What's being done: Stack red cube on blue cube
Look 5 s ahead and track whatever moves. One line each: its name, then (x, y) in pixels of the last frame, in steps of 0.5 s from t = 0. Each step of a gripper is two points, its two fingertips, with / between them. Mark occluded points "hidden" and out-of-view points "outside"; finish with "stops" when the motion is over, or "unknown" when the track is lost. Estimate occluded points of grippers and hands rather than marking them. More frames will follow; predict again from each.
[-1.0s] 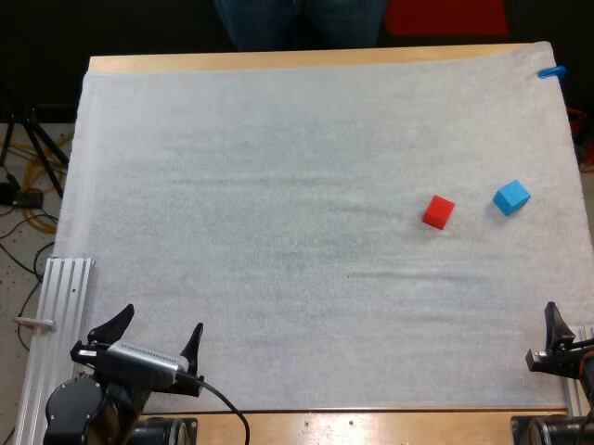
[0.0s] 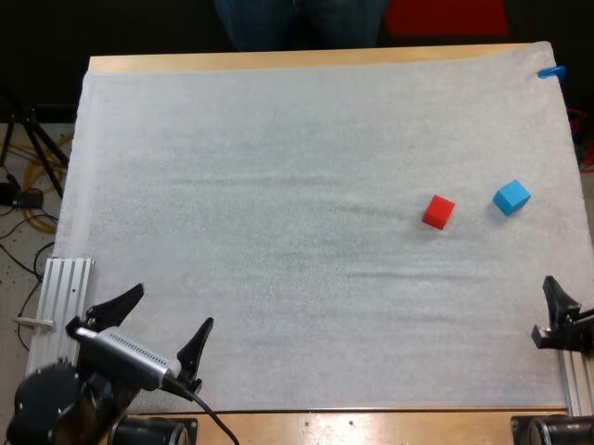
red cube: (438, 212) (438, 212) (438, 212) (438, 212) (438, 212) (438, 212) (444, 200) (476, 179) (518, 175) (514, 183) (516, 184)
left gripper: (141, 285)/(211, 318) (195, 276)/(249, 329) (210, 266)/(261, 325) (205, 261)/(259, 319) stops
right gripper: (548, 276)/(592, 266) (529, 267)/(575, 251) (491, 235)/(538, 214) (454, 210)/(500, 188) (428, 205)/(473, 184) (419, 222)/(461, 201) (431, 207)/(457, 194) (463, 186)/(489, 175) (505, 179)/(533, 171) (500, 186)/(529, 179) (501, 185)/(533, 179)

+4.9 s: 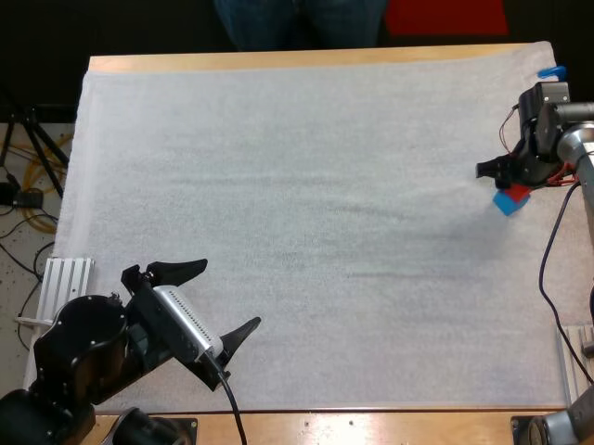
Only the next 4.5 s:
left gripper: (205, 261)/(259, 319) (206, 261)/(260, 319) (192, 243)/(252, 292) (109, 219)/(185, 240) (83, 249)/(167, 264) (75, 293)/(164, 310) (89, 336)/(172, 352) (86, 328)/(167, 334) (98, 313)/(174, 316) (109, 305)/(180, 308)
right gripper: (502, 186)/(531, 181) (496, 180)/(541, 172) (516, 148)/(569, 139) (536, 125)/(590, 120) (552, 182)/(592, 178) (568, 257)/(592, 255) (557, 305)/(592, 303) (544, 315)/(592, 310) (536, 314)/(592, 306) (532, 312)/(592, 304)

